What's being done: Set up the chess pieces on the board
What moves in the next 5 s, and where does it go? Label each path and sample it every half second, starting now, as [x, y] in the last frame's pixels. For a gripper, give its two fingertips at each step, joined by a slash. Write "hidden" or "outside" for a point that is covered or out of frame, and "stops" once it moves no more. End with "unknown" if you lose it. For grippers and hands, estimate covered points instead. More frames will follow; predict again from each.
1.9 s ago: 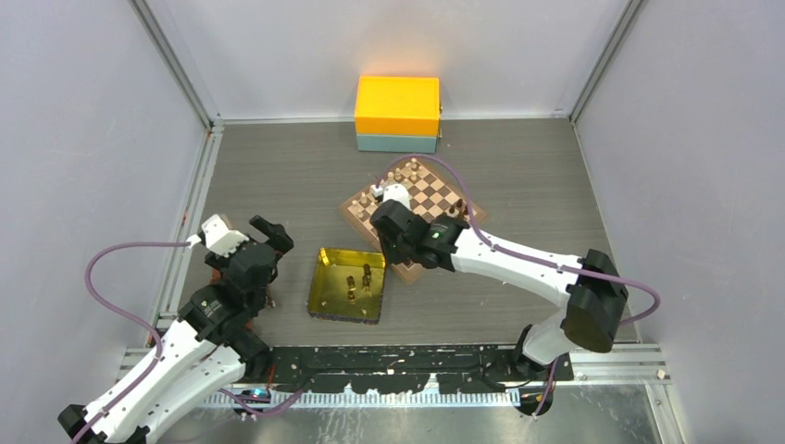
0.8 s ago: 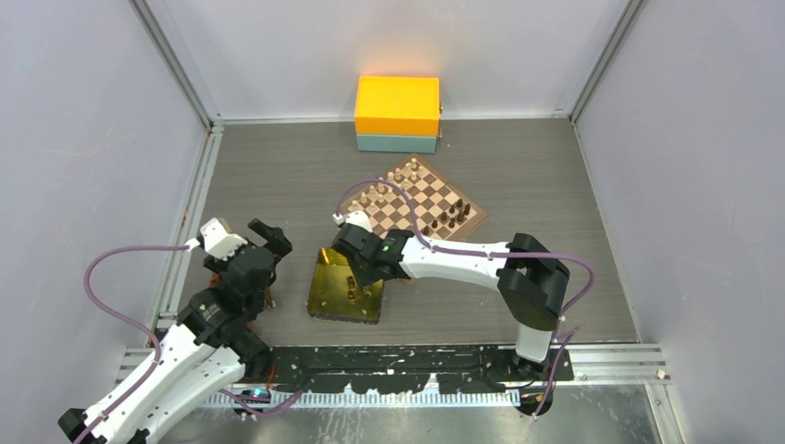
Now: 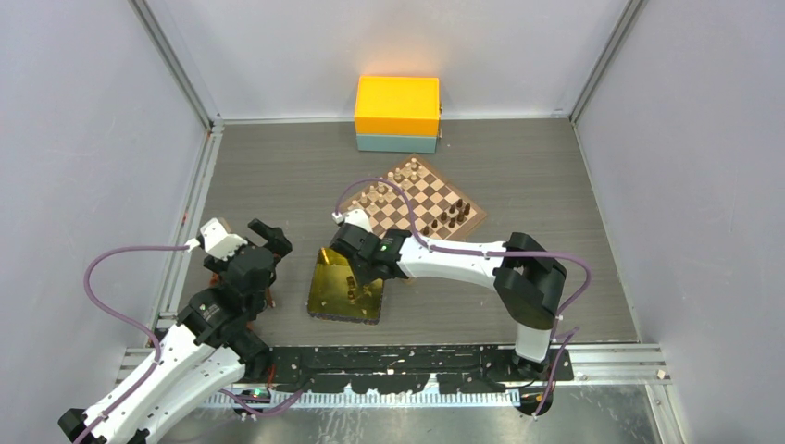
robot's right gripper: [361, 275]/[369, 271] [360, 268]/[368, 264] [362, 265]/[370, 262] [365, 265]/[369, 263] [365, 265]/[369, 263] [365, 264]/[369, 263] [365, 262]/[369, 260] [365, 259]/[369, 257] [365, 255]/[369, 253] [379, 233]/[383, 231] [427, 215]/[431, 215]

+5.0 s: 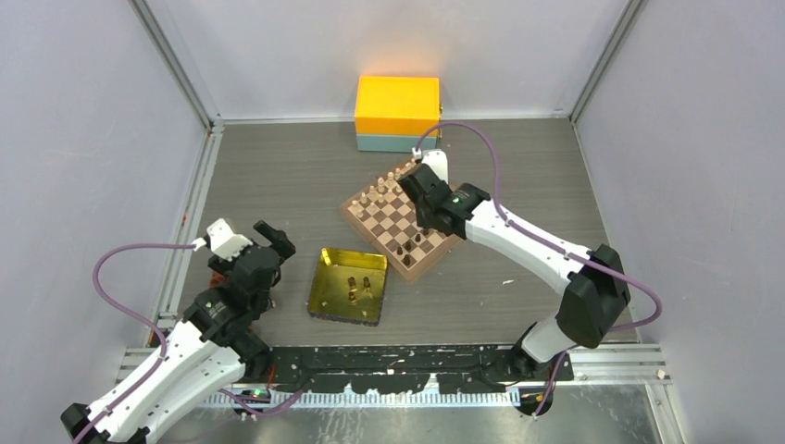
robot's right gripper: [427, 216]/[432, 215] [442, 220]/[447, 220] stops

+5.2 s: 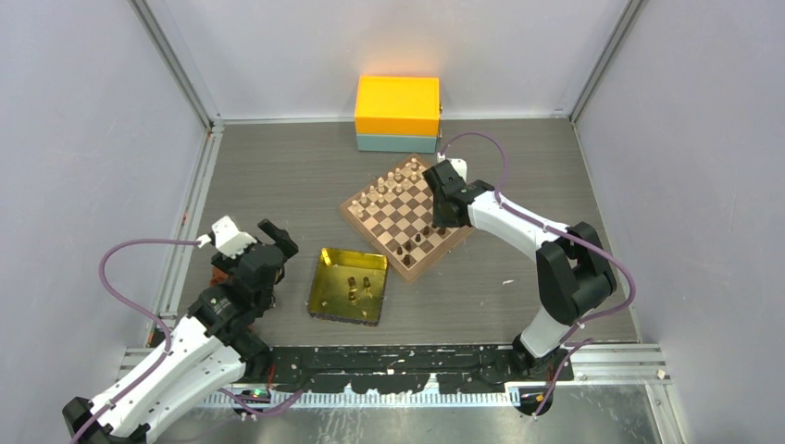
robot's right gripper: [440, 222]/[446, 222] [439, 223]/[446, 223] [438, 223]/[446, 223] [438, 221]/[447, 221] [438, 216]/[447, 216] [407, 229]/[416, 227] [375, 258]/[384, 254] [363, 273]/[371, 268] [360, 278]/[368, 273] stops

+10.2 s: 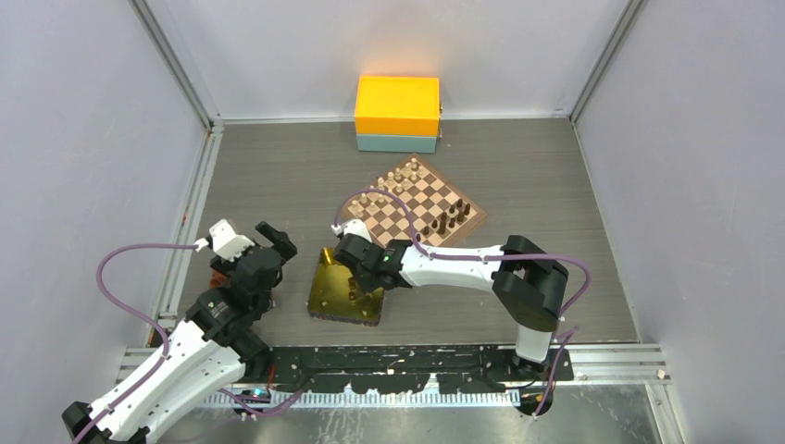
robot's right gripper: [364, 282]/[368, 280] [365, 281]/[369, 279] [365, 277]/[368, 275] [368, 265]/[372, 263] [394, 236]/[399, 234] [428, 229]/[433, 228] stops

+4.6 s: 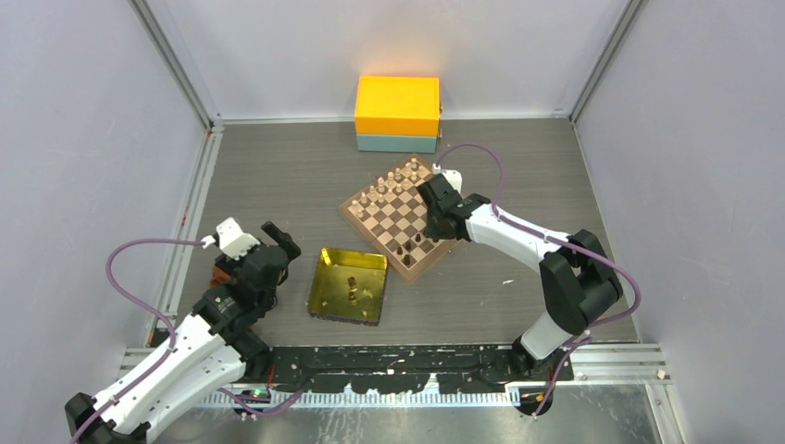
robot's right gripper: [433, 233]/[437, 233] [433, 233]/[437, 233] [433, 236]/[439, 236] [433, 234]/[440, 235] [430, 234]/[438, 234] [379, 254]/[388, 251] [358, 277]/[366, 273] [346, 291]/[355, 286] stops

